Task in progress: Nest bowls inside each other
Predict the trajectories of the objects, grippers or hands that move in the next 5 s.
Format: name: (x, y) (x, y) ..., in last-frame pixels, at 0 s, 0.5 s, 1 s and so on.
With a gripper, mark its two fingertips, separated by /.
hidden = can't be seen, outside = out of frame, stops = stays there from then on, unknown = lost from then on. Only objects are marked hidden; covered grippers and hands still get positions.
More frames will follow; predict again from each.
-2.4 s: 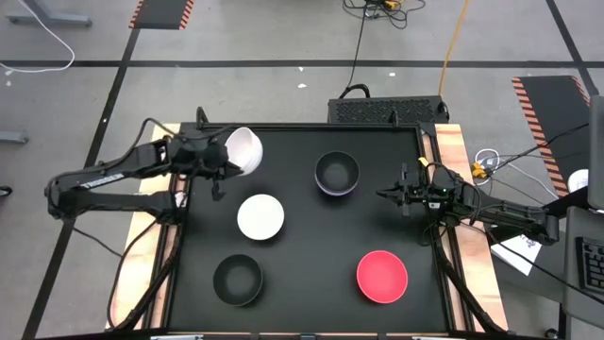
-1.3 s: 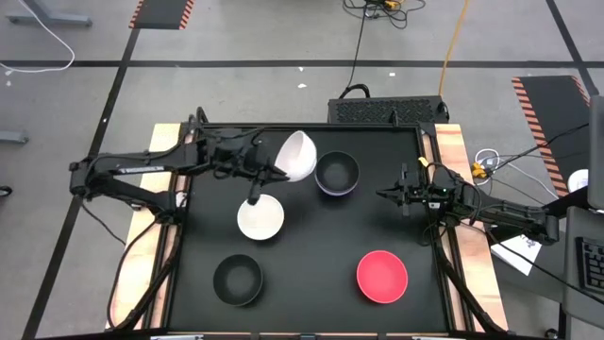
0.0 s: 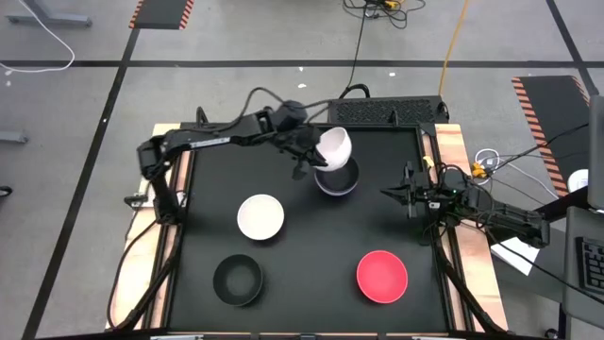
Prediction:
white bowl: (332, 149) (335, 157) (332, 166) (328, 168) (326, 170) (325, 173) (327, 176) (326, 176) (323, 173) stops
black bowl: (337, 172) (337, 172) (334, 172) (328, 170) (325, 172) stops
purple bowl: (337, 176) (337, 175) (334, 174) (328, 173) (325, 175) stops
left gripper: (326, 166)/(327, 164) (331, 175)/(334, 172) (327, 183)/(330, 180) (322, 186)/(325, 183) (318, 187)/(321, 185) (315, 189)/(318, 187) (314, 192)/(318, 190) (315, 192)/(318, 189) (317, 191)/(320, 188) stops

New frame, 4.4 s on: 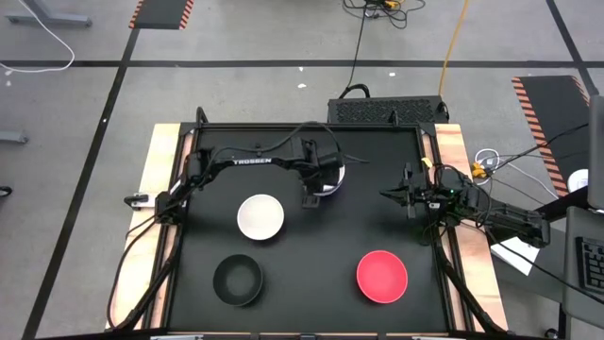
left gripper: (320, 192)/(322, 187) (320, 194)/(322, 185) (319, 193)/(321, 183) (308, 190)/(313, 181) (308, 193)/(316, 180) (296, 191)/(302, 179) (280, 188)/(284, 176) (265, 185)/(265, 174) (252, 190)/(253, 179) (248, 198)/(249, 188) (248, 202)/(249, 192)
right gripper: (379, 194)/(379, 192) (379, 194)/(379, 192) (379, 194)/(379, 192) (379, 194)/(379, 192) (379, 194)/(379, 192) (379, 194)/(379, 192) (379, 194)/(379, 192) (379, 194)/(379, 192) (379, 194)/(379, 192) (380, 196)/(380, 194) (381, 208)/(380, 205)

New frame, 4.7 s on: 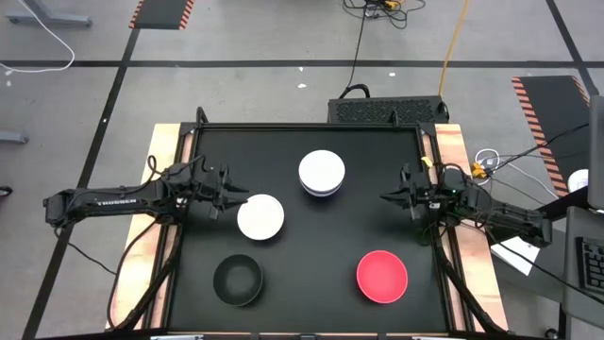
red bowl: (381, 277) (381, 277) (381, 277) (381, 277) (381, 277) (381, 277) (381, 277) (383, 276) (382, 271) (376, 263) (378, 250)
right gripper: (380, 197)/(380, 195) (382, 216)/(379, 211) (384, 234)/(378, 226) (385, 249)/(378, 239) (385, 254)/(379, 242) (384, 259)/(381, 246) (384, 259)/(381, 247) (384, 257)/(381, 249) (379, 251)/(377, 247) (373, 240)/(372, 238) (381, 228)/(379, 225)

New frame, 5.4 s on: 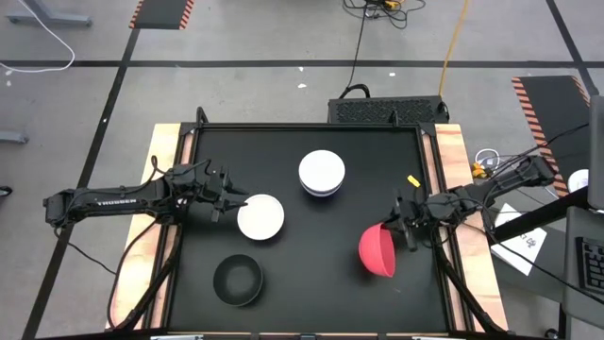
red bowl: (377, 250) (369, 233) (363, 213) (361, 205) (353, 191) (339, 173) (330, 161) (325, 158) (324, 160) (323, 162) (321, 164)
right gripper: (382, 228)/(380, 225) (378, 211)/(377, 209) (374, 194)/(374, 191) (372, 187)/(372, 184) (362, 172)/(362, 169) (344, 155)/(345, 152) (331, 143)/(332, 141) (325, 140)/(326, 137) (322, 143)/(323, 140) stops

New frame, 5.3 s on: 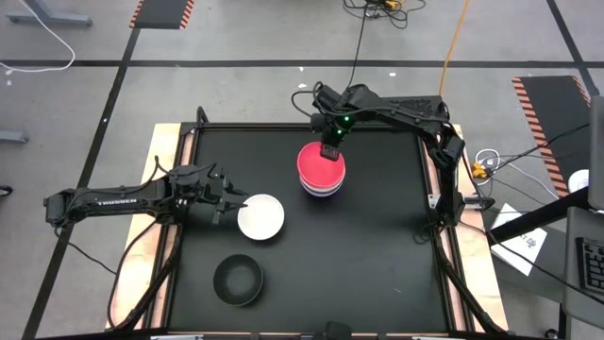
white bowl: (322, 172) (322, 173) (322, 174) (327, 179) stops
red bowl: (321, 165) (322, 167) (323, 170) (327, 176) stops
black bowl: (322, 174) (322, 174) (322, 177) (327, 181) stops
purple bowl: (322, 177) (322, 177) (321, 180) (326, 184) stops
right gripper: (321, 148)/(322, 144) (322, 150)/(323, 147) (323, 153)/(324, 150) (327, 159)/(328, 155) (328, 163)/(329, 160) (327, 165)/(328, 161) (327, 165)/(328, 161) (326, 162)/(327, 157) stops

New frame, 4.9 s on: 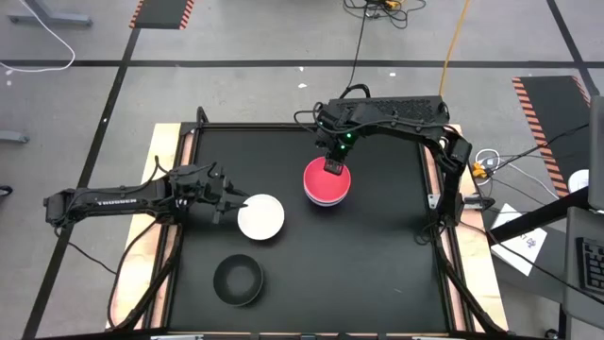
right gripper: (327, 164)/(328, 156) (326, 165)/(328, 156) (326, 165)/(328, 156) (325, 166)/(327, 156) (324, 167)/(327, 156) (324, 167)/(327, 156) (330, 157)/(333, 147) (344, 159)/(347, 150) (358, 168)/(360, 161) (367, 174)/(370, 170) (371, 176)/(374, 172)

